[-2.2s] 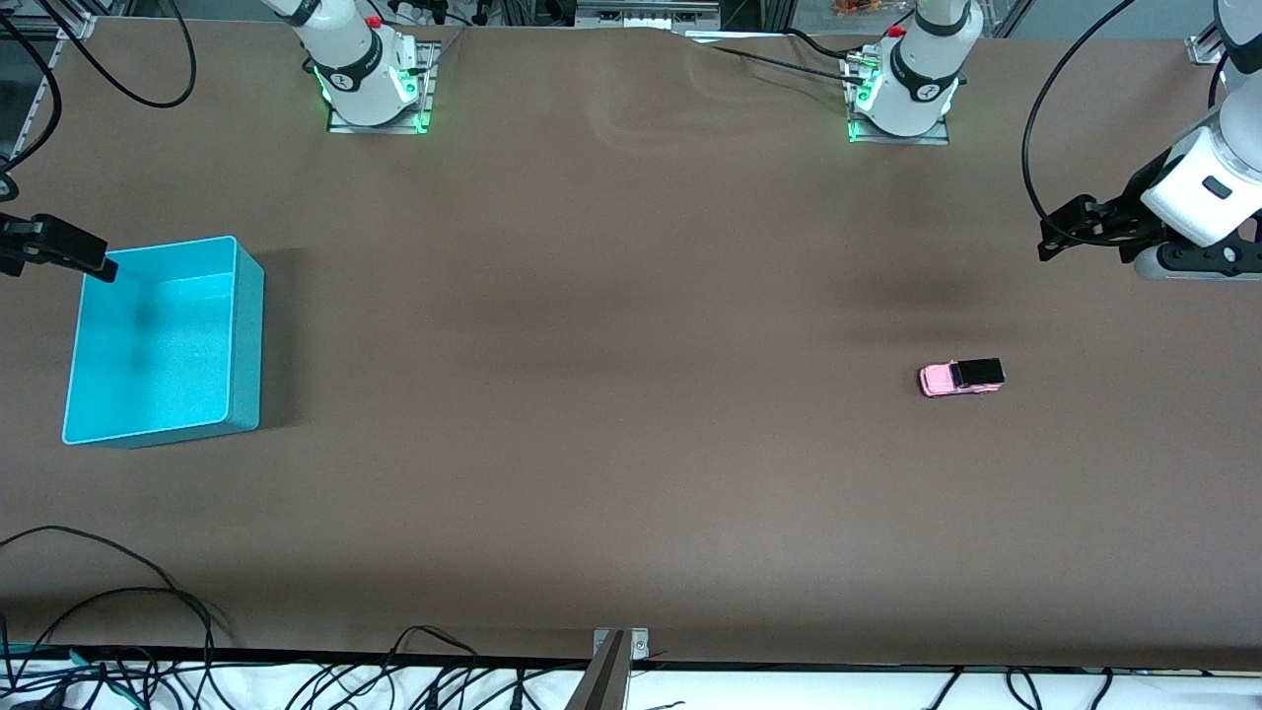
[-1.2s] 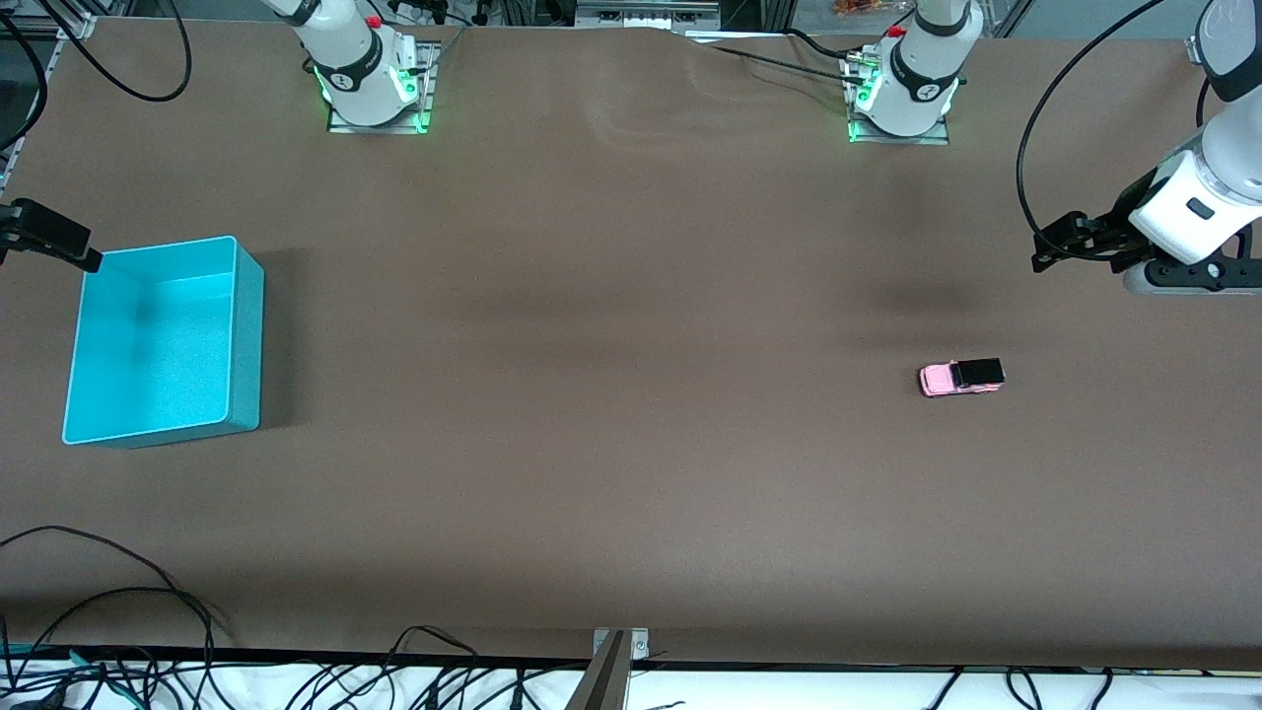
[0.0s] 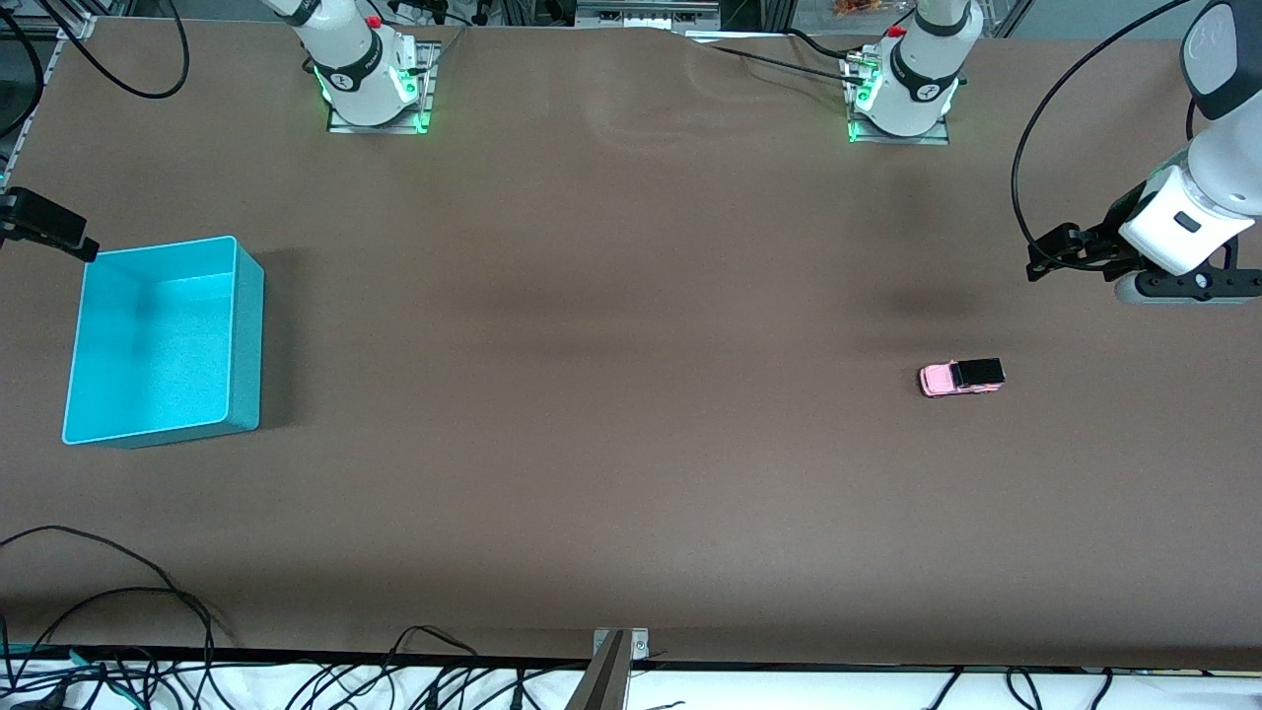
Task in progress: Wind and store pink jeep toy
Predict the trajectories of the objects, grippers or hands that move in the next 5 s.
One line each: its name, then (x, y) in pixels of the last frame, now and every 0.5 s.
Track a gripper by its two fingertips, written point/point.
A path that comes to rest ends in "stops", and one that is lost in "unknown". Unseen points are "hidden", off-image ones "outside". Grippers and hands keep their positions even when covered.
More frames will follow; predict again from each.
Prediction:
robot's left gripper: (1033, 272)/(1102, 273) (1036, 273)/(1105, 272) (1022, 297)/(1088, 296) (979, 337)/(1037, 337) (966, 349)/(1024, 362) (958, 346)/(1000, 384) (953, 348)/(971, 396) (973, 348)/(987, 397) (970, 348)/(983, 397) (963, 351)/(976, 398) (966, 367)/(969, 394)

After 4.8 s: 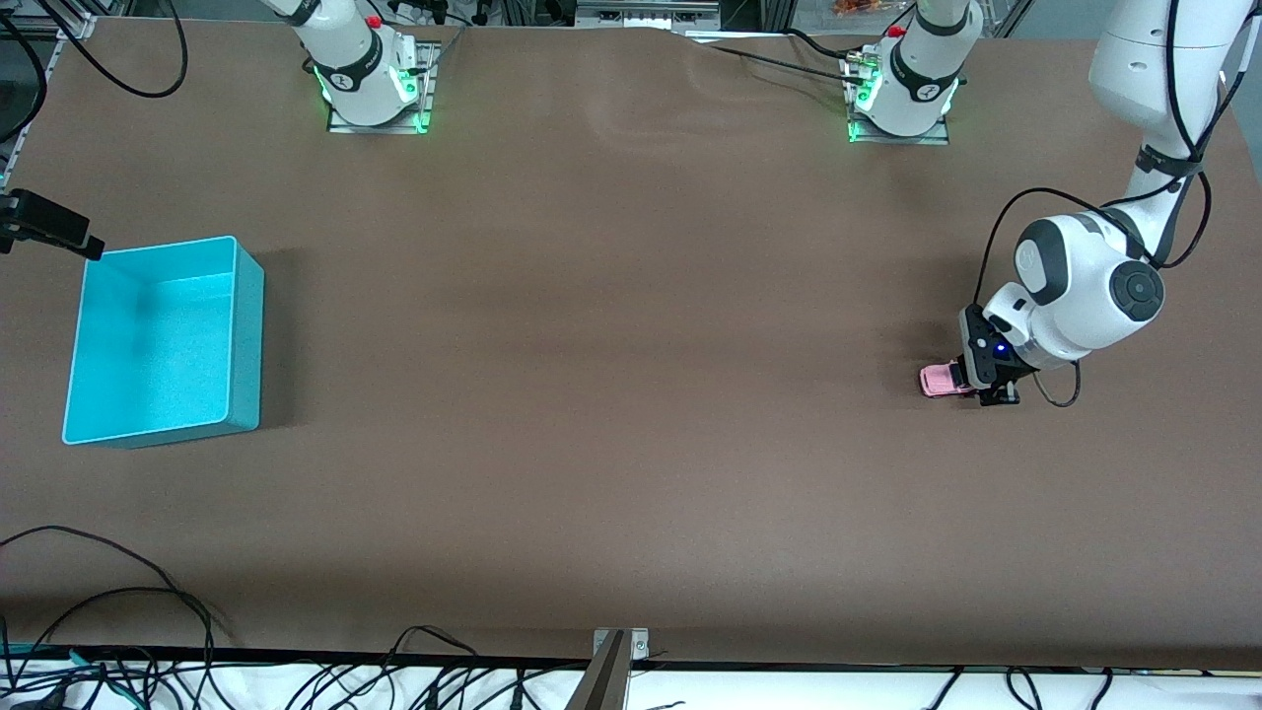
pink toy jeep: (962, 377) (962, 379) (971, 377) (990, 374) (1016, 371) (1023, 369) (1049, 367) (1067, 363) (1085, 359) (1069, 359) (1047, 359)
robot's left gripper: (964, 360)/(971, 395) (966, 367)/(969, 394) (971, 367)/(974, 393) (990, 365)/(993, 391) (1019, 360)/(1024, 386) (1027, 359)/(1031, 385) (1053, 356)/(1058, 382) (1076, 352)/(1082, 377) (1088, 348)/(1093, 373) (1079, 337)/(1086, 380) (1091, 337)/(1098, 386)

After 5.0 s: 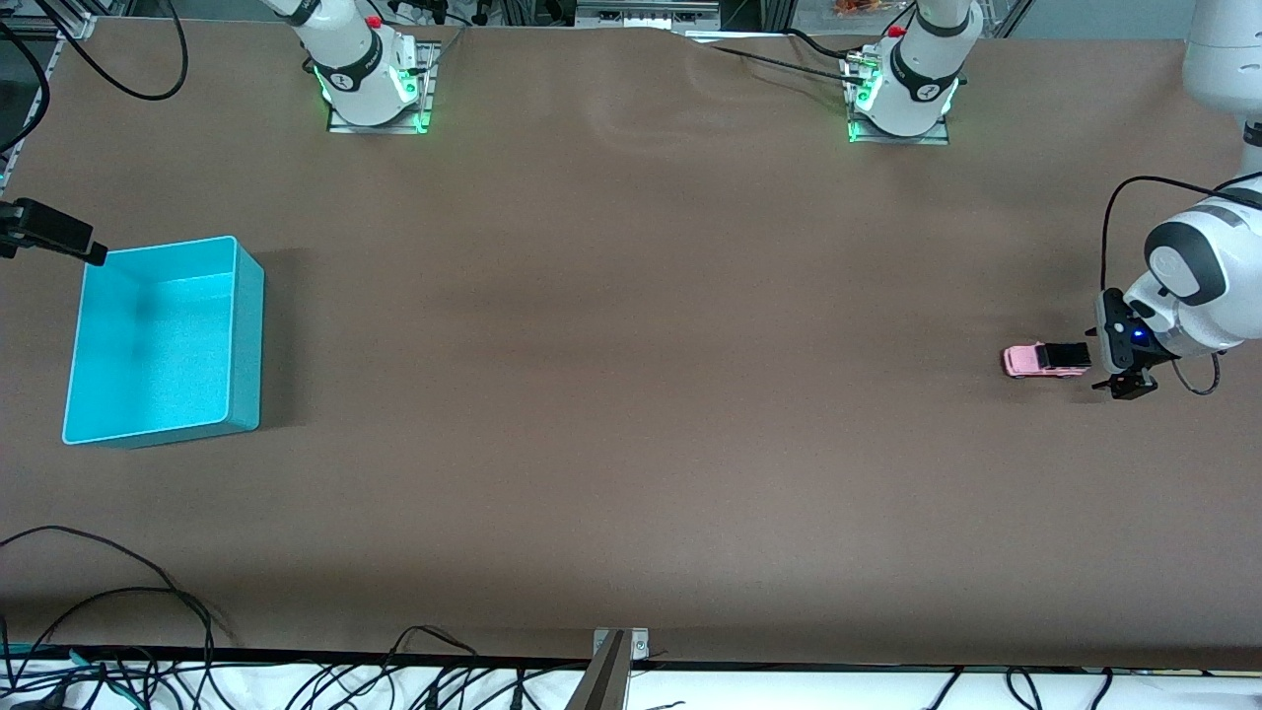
pink toy jeep: (1047, 359) (967, 361) (860, 361) (734, 361) (613, 357) (515, 355) (461, 353) stops
robot's left gripper: (1091, 337)/(1098, 386) (1105, 336)/(1119, 387) (1118, 347)/(1140, 401) (1136, 347)/(1171, 402) (1136, 346)/(1169, 402) (1137, 344)/(1173, 399) (1141, 340)/(1188, 393) (1124, 326)/(1178, 377) (1129, 283)/(1188, 336) (1119, 254)/(1193, 290) (1089, 233)/(1173, 247)
robot's right gripper: (17, 250)/(100, 257) (17, 250)/(100, 257) (17, 250)/(100, 257) (17, 250)/(100, 257) (19, 251)/(101, 258) (30, 257)/(111, 264) (49, 274)/(128, 279) (120, 303)/(194, 303) (228, 321)/(296, 311) (300, 334)/(362, 313) (380, 343)/(430, 308)

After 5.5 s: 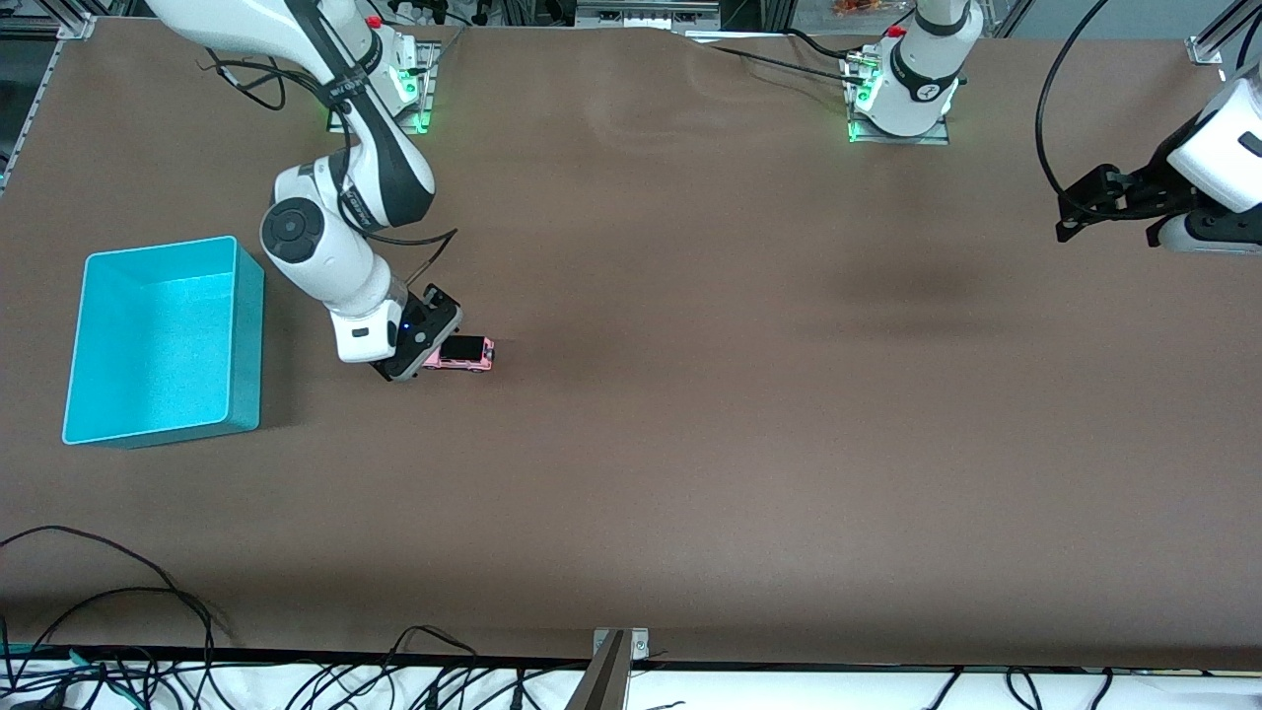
pink toy jeep: (455, 353) (455, 353) (455, 354) (446, 354) (389, 341) (285, 313) (184, 285) (159, 278) (181, 288) (195, 299) (201, 303)
robot's right gripper: (413, 373)/(451, 331) (442, 371)/(475, 329) (448, 374)/(478, 332) (455, 373)/(471, 351) (385, 360)/(405, 335) (245, 325)/(270, 300) (122, 289)/(145, 265) (160, 288)/(180, 265) (170, 300)/(189, 278) (189, 308)/(207, 286) (198, 318)/(213, 295)

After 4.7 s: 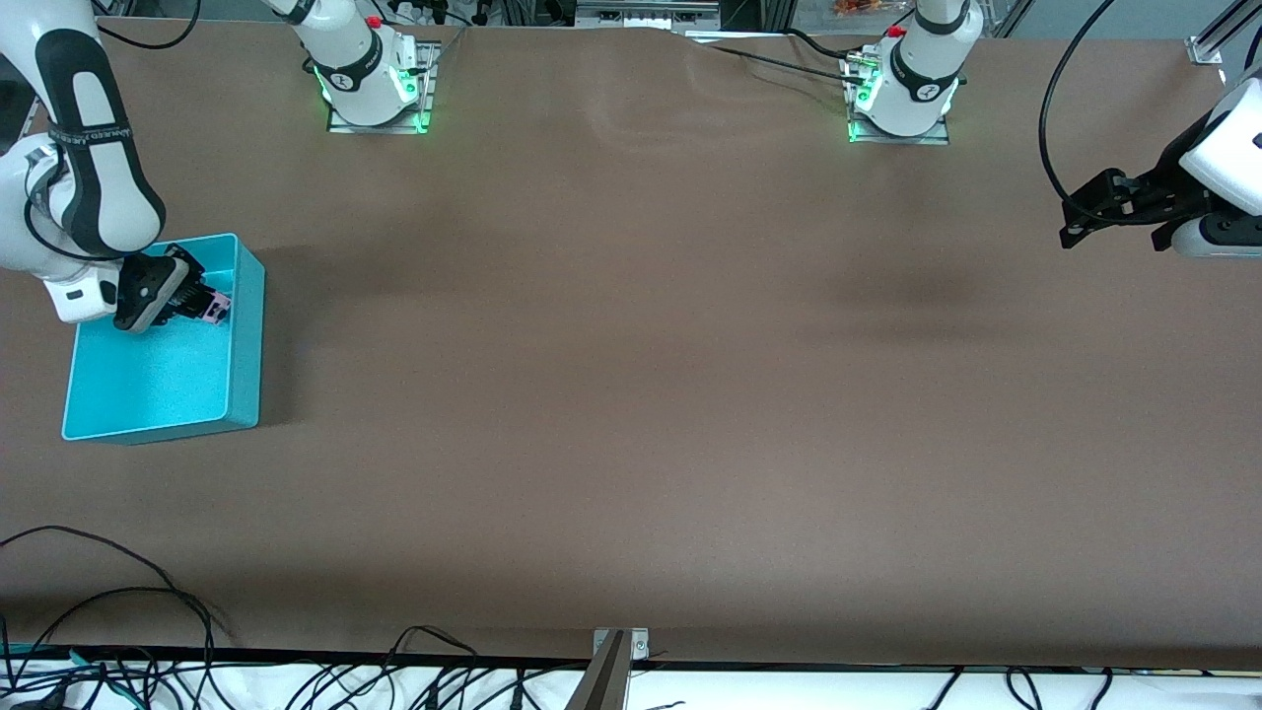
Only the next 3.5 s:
robot's right gripper: (192, 314)/(208, 291) (205, 319)/(219, 296) (184, 336)/(211, 291) (140, 340)/(180, 294) (147, 339)/(196, 294) (123, 325)/(189, 291) (97, 286)/(173, 273) (53, 254)/(134, 247)

